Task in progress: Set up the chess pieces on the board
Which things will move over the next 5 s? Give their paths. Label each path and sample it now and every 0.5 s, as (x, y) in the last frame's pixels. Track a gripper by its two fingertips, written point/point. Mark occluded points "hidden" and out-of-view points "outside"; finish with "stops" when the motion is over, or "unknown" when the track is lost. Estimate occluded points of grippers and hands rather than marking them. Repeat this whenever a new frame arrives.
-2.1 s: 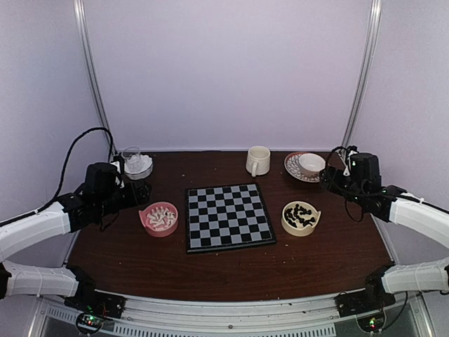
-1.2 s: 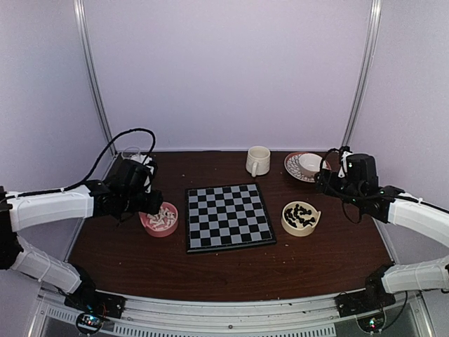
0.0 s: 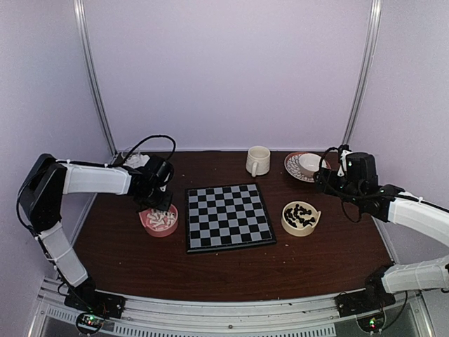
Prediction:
white chess pawn: (166, 211) hidden hidden hidden hidden (194, 185) (198, 186) (201, 189) stops
left gripper: (166, 211)/(169, 205) (166, 212)/(168, 208) (165, 212)/(167, 208) (164, 210)/(165, 207) (175, 201)/(176, 197) (189, 189)/(190, 185) (196, 187)/(198, 184) (200, 189)/(201, 186) stops

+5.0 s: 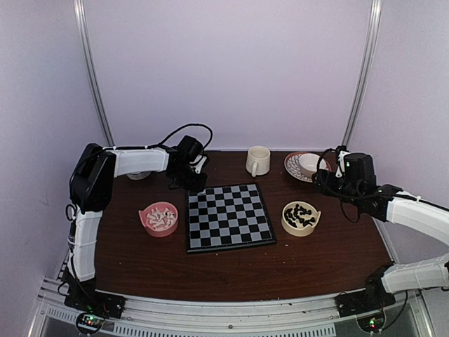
left gripper: (201, 192)/(202, 188) (200, 192)/(202, 188) (200, 192)/(202, 188) (200, 194)/(203, 188) (199, 192)/(203, 186) (184, 203)/(188, 195) (173, 213)/(176, 206) (172, 216)/(176, 209) (171, 218)/(175, 211) stops

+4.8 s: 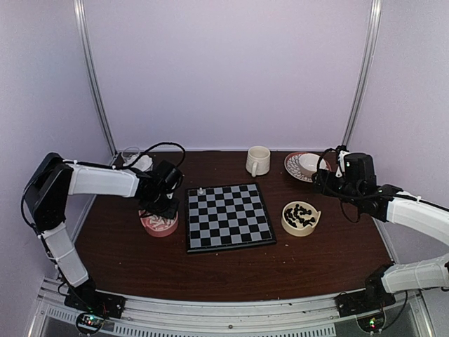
left gripper: (172, 218)/(173, 214) (174, 213)/(175, 209) (187, 205)/(189, 202) (198, 200)/(199, 197) (200, 200)/(201, 197) (200, 200)/(201, 197) (200, 201)/(201, 197) (200, 201)/(202, 197) (201, 201)/(204, 196) (200, 203)/(204, 196) (190, 199)/(194, 191)

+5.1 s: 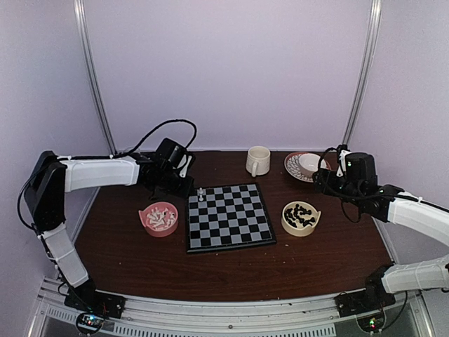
white chess pawn: (161, 211) hidden (161, 211) (161, 211) hidden hidden hidden hidden (191, 204) hidden hidden
left gripper: (188, 198)/(192, 190) (165, 213)/(169, 206) (158, 210)/(161, 203) (159, 212)/(163, 205) (160, 212)/(162, 207) (160, 213)/(162, 209) (160, 210)/(161, 206) (174, 206)/(175, 203) (190, 207)/(192, 203) (195, 208)/(197, 204) (199, 209)/(201, 205)

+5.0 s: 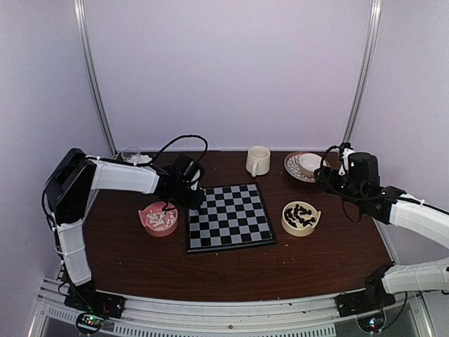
left gripper: (199, 209)/(201, 205) (200, 209)/(202, 205) (201, 209)/(203, 205) (201, 210)/(203, 205) (201, 212)/(205, 205) (189, 211)/(193, 204) (160, 214)/(163, 206) (155, 214)/(159, 206) stops

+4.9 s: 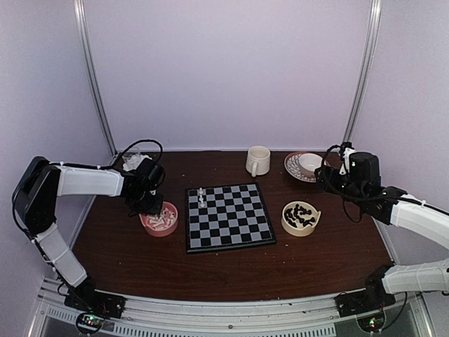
left gripper: (157, 215)/(161, 209) (157, 215)/(160, 211) (160, 215)/(162, 211) (164, 215)/(166, 211) (169, 215)/(171, 211) (176, 217)/(178, 213) (185, 217)/(187, 214) (194, 216)/(196, 213) stops
right gripper: (317, 182)/(316, 172) (317, 182)/(316, 172) (316, 182)/(315, 172) (315, 183)/(314, 173) (314, 183)/(313, 173) (294, 193)/(290, 183) (281, 199)/(277, 189) (277, 203)/(272, 193) stops

